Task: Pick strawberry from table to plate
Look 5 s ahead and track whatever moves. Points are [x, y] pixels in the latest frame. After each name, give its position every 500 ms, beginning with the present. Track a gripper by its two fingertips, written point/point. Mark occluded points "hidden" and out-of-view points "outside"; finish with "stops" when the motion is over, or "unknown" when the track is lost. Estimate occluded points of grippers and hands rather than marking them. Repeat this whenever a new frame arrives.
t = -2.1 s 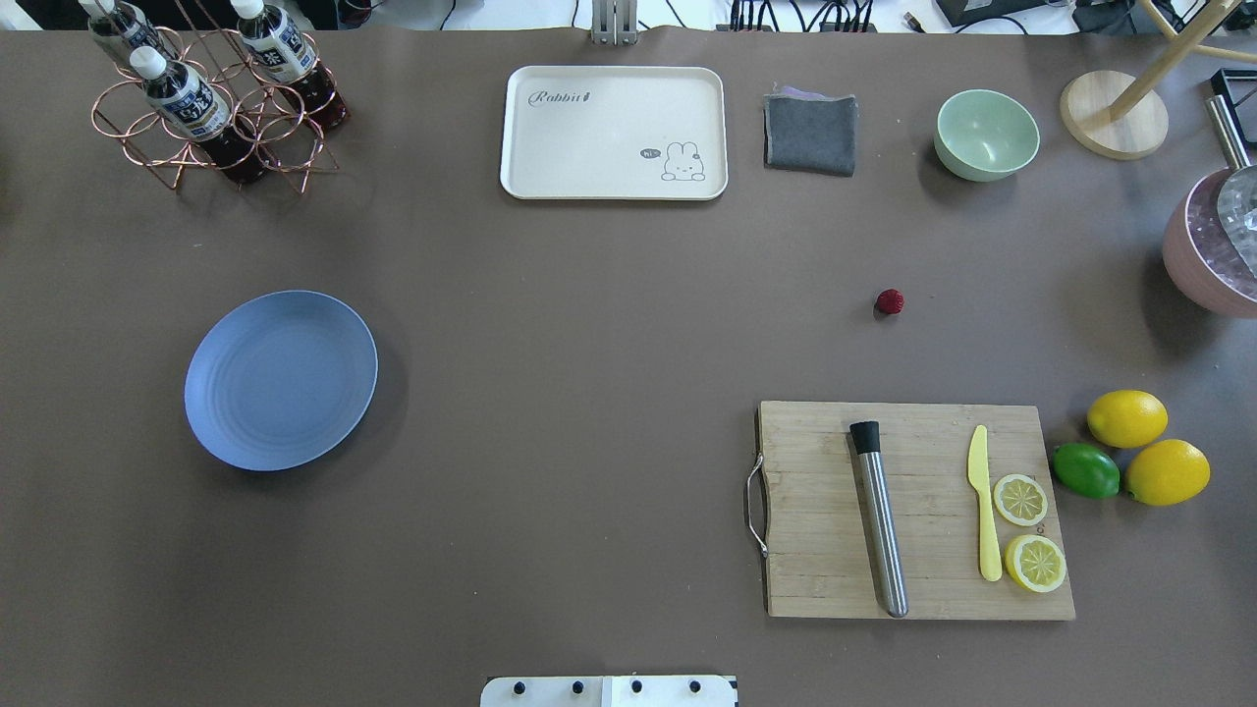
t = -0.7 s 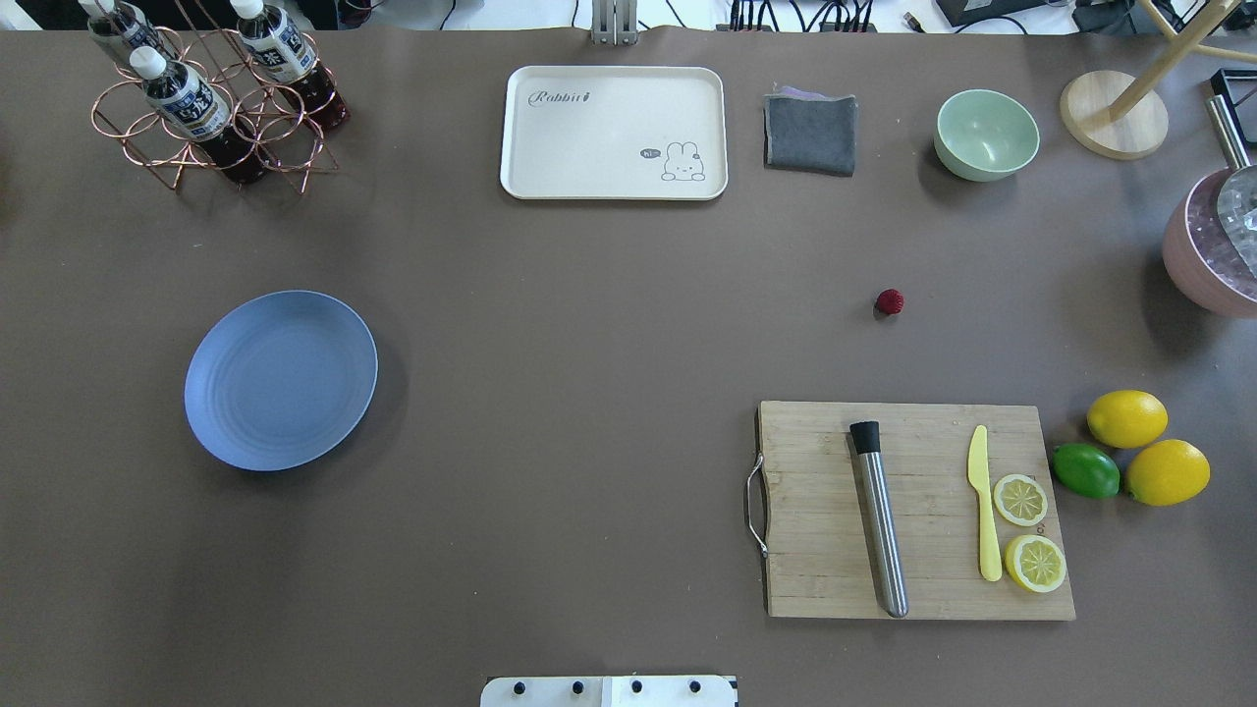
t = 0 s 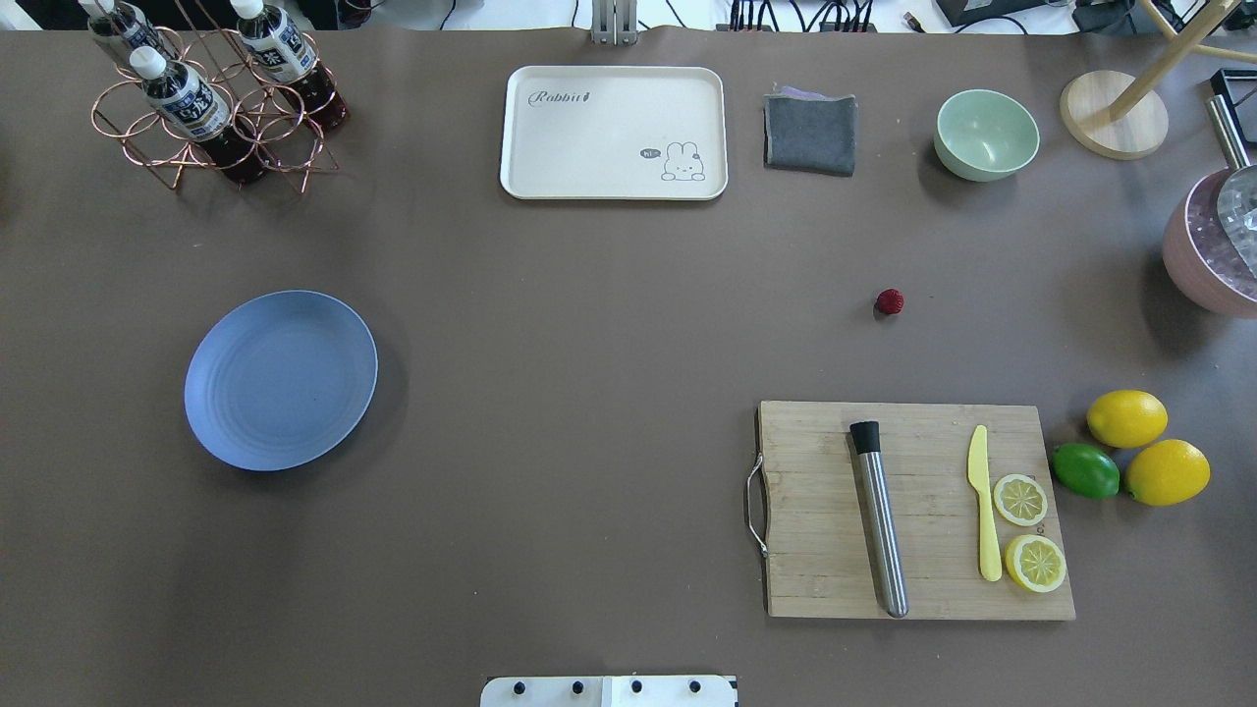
robot's left gripper: outside outside outside outside outside outside outside outside outside/[65, 283] [131, 331]/[196, 330] [173, 358]/[232, 359]

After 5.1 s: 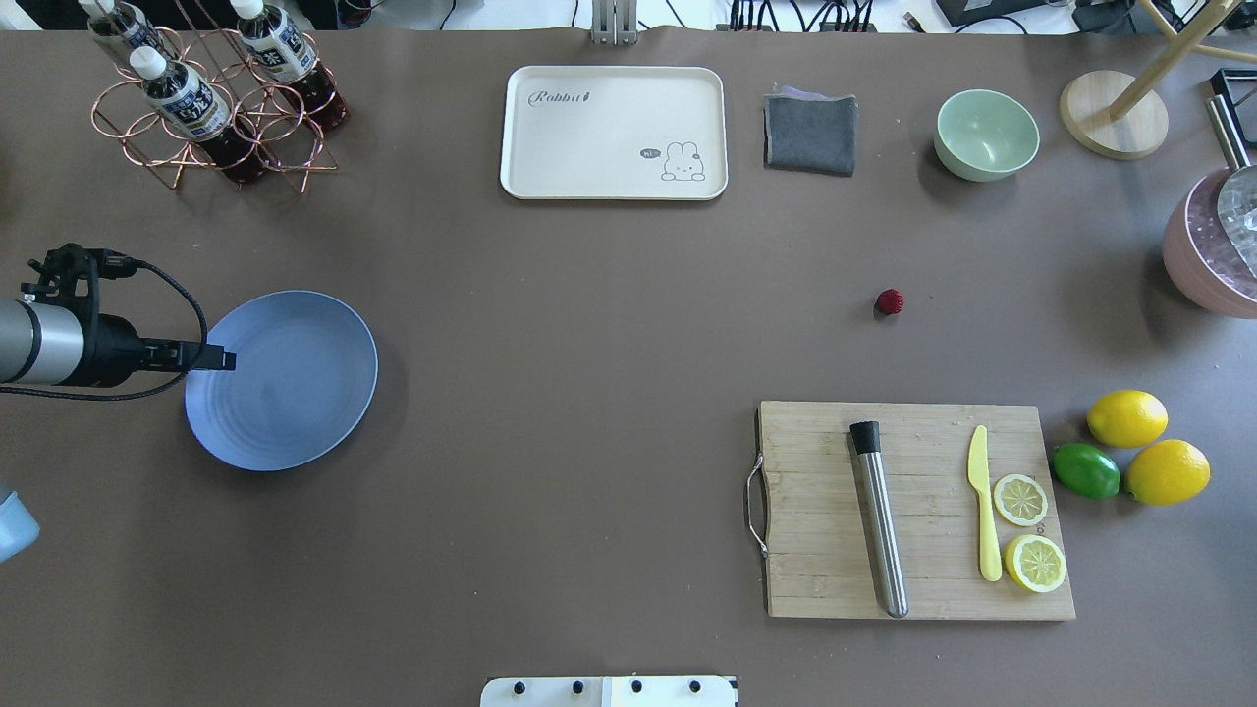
blue plate: [281, 381] [289, 380] [300, 363] [357, 321] [509, 348] [626, 399] [633, 406] stops
robot's left gripper: [178, 359]/[235, 361] [214, 362]/[232, 363] [220, 352]/[224, 352] [253, 306]/[256, 305] [427, 345]/[430, 344] [538, 407]/[542, 406] [548, 416]/[553, 414] [520, 417]/[570, 404] [507, 408]/[571, 390] [500, 393]/[565, 378] [498, 388]/[563, 373]
robot's right gripper: outside outside [1245, 220]/outside [1101, 191]/[1172, 192] [983, 223]/[1057, 225] [916, 258]/[988, 260] [900, 276]/[971, 279] [890, 286]/[961, 287] [881, 292]/[948, 291] [863, 292]/[928, 293] [865, 297]/[915, 298]

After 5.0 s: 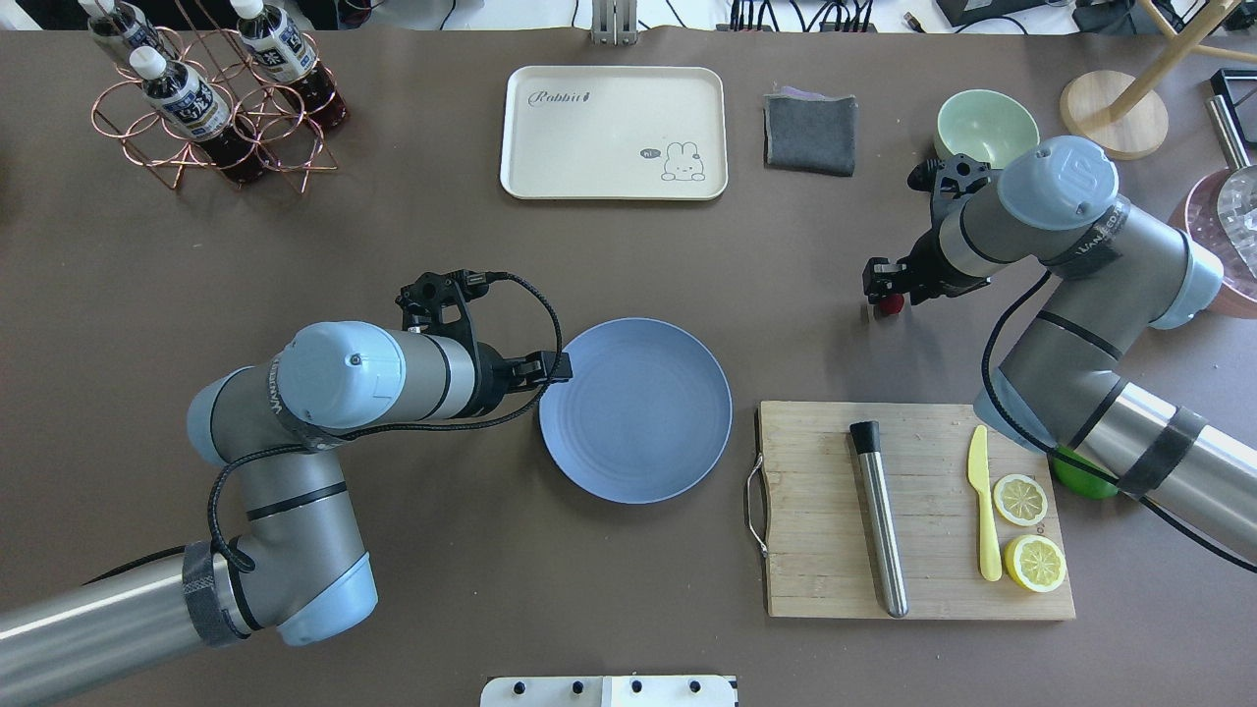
red strawberry: [890, 302] [895, 276] [899, 249] [848, 258] [760, 318] [685, 373] hidden hidden hidden [644, 410] [644, 410]
robot's left gripper: [498, 388]/[563, 373] [499, 384]/[564, 369] [454, 337]/[516, 322] [338, 241]/[403, 240] [216, 193]/[281, 187] [110, 190]/[175, 195] [52, 175]/[122, 187] [42, 166]/[113, 179] [39, 160]/[110, 172] [45, 152]/[117, 164] [5, 128]/[81, 137]
robot's right gripper: [864, 296]/[917, 298] [879, 288]/[901, 288] [881, 247]/[905, 249] [832, 250]/[858, 252] [736, 300]/[763, 302] [663, 378]/[690, 379] [642, 408]/[667, 407] [622, 411]/[647, 411] [626, 406]/[657, 406] [612, 378]/[683, 381] [672, 326]/[751, 334]

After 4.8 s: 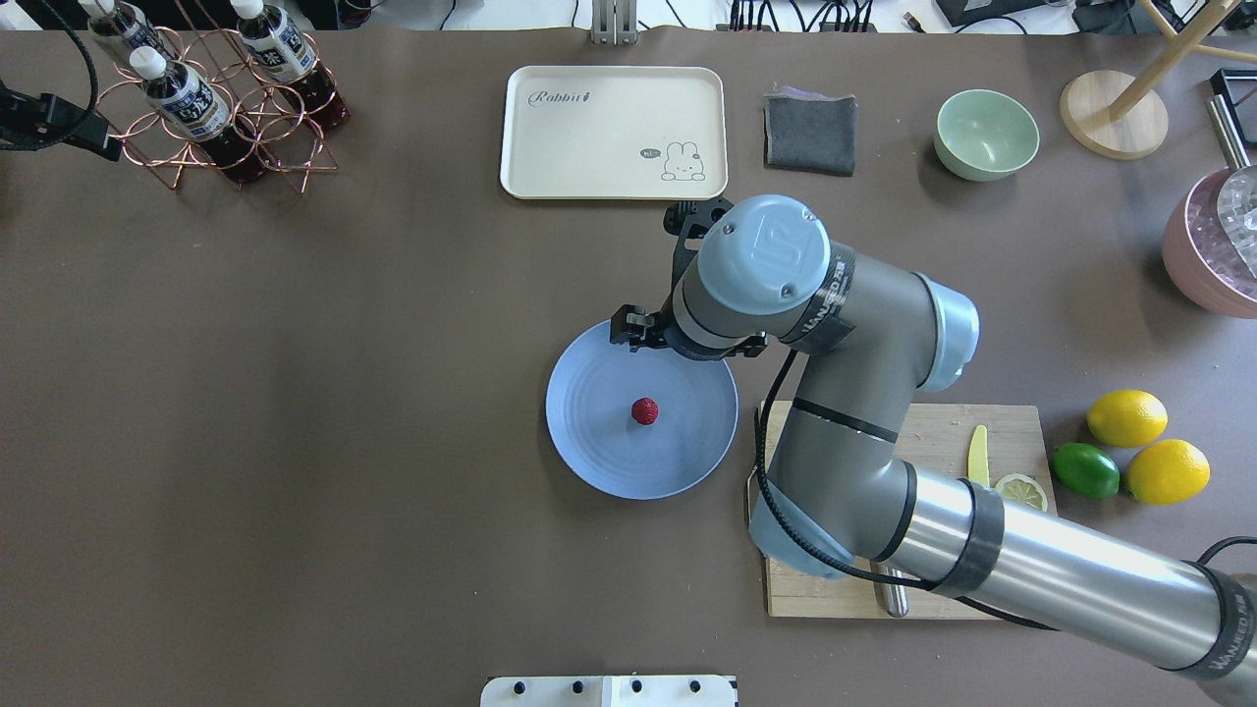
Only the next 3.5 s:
robot's left gripper: [38, 141]/[113, 151] outside outside outside outside outside outside outside
robot's right gripper: [634, 345]/[710, 352] [793, 294]/[875, 295] [1058, 265]/[1141, 258] [1255, 270]/outside outside outside stops

